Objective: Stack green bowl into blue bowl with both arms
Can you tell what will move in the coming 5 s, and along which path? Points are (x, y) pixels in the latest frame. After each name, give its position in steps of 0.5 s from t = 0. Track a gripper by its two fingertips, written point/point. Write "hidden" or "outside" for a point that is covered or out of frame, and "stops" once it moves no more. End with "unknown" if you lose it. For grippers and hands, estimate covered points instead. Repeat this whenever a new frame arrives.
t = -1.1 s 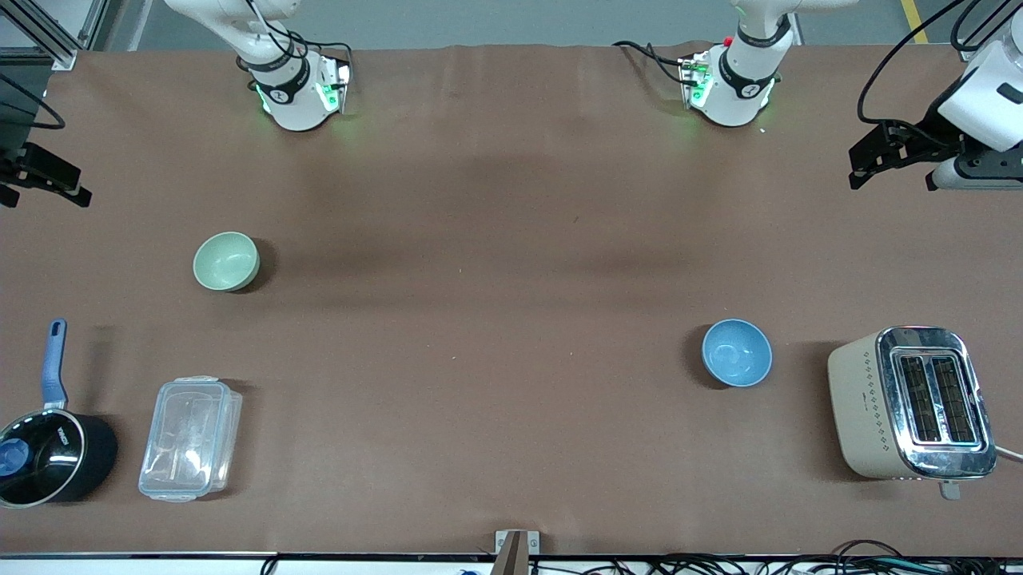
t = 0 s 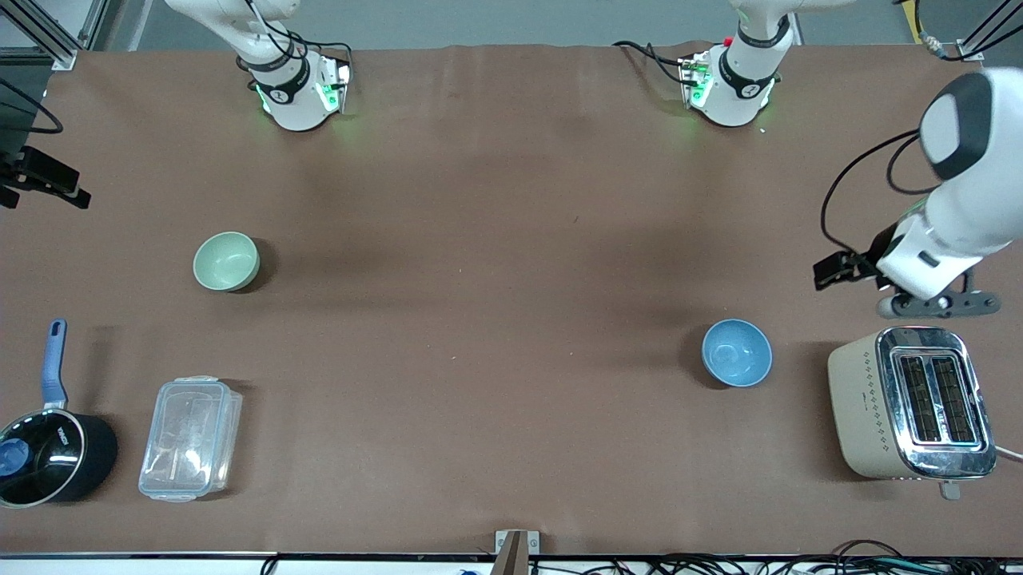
green bowl: (227, 262) (227, 262) (227, 262) (227, 262) (228, 264) (228, 266) (233, 260) (299, 264) (389, 276) (465, 279) (501, 285)
blue bowl: (737, 353) (737, 353) (737, 353) (732, 353) (663, 334) (594, 315) (520, 294) (508, 295) stops
robot's left gripper: (819, 286)/(875, 285) (777, 336)/(823, 334) (757, 352)/(787, 351) (760, 355)/(764, 354) (719, 354)/(721, 353) (629, 318)/(631, 318) (550, 290)/(551, 290) (535, 292)/(538, 292) (534, 319)/(567, 312) (663, 340)/(717, 331) (793, 304)/(858, 300)
robot's right gripper: (20, 202)/(86, 202) (36, 212)/(93, 216) (110, 261)/(147, 262) (163, 268)/(192, 272) (196, 269)/(215, 272) (212, 265)/(213, 266) (209, 256)/(211, 256) (273, 259)/(274, 259) (365, 266)/(367, 267) (447, 269)/(449, 269) (476, 273)/(478, 273)

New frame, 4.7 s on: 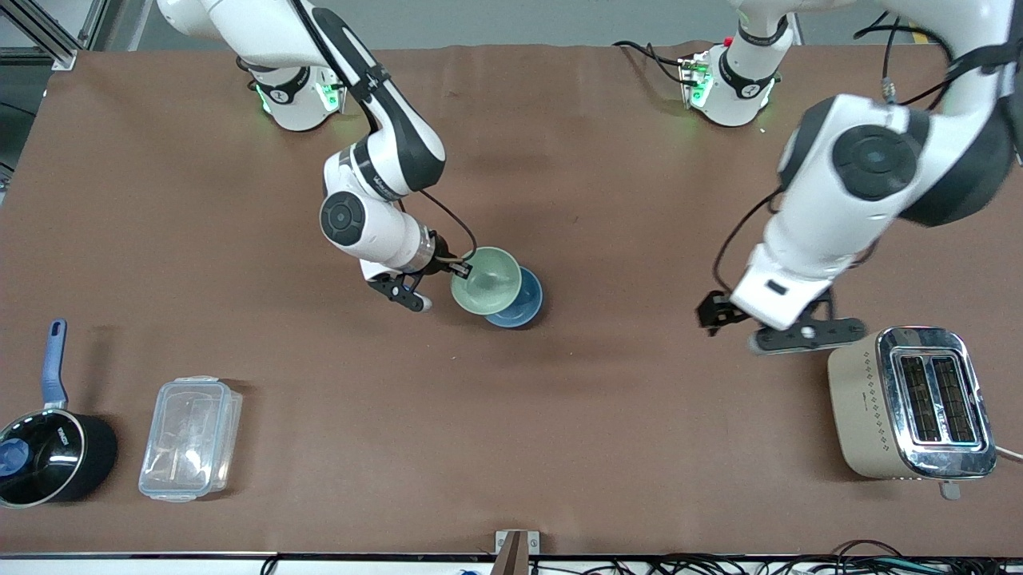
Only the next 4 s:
green bowl: (486, 281) (508, 288) stops
robot's left gripper: (711, 332)/(769, 325) (818, 277)/(887, 275) (845, 221)/(915, 221) (846, 210)/(913, 210) (842, 213)/(910, 214) (845, 212)/(913, 212) (852, 204)/(921, 204) stops
robot's right gripper: (462, 268)/(463, 269) (485, 274)/(486, 275) (487, 273)/(489, 274) (479, 267)/(496, 277) (367, 251)/(410, 273) (251, 249)/(298, 266) (117, 247)/(165, 257) (22, 241)/(82, 248) (28, 238)/(88, 244)

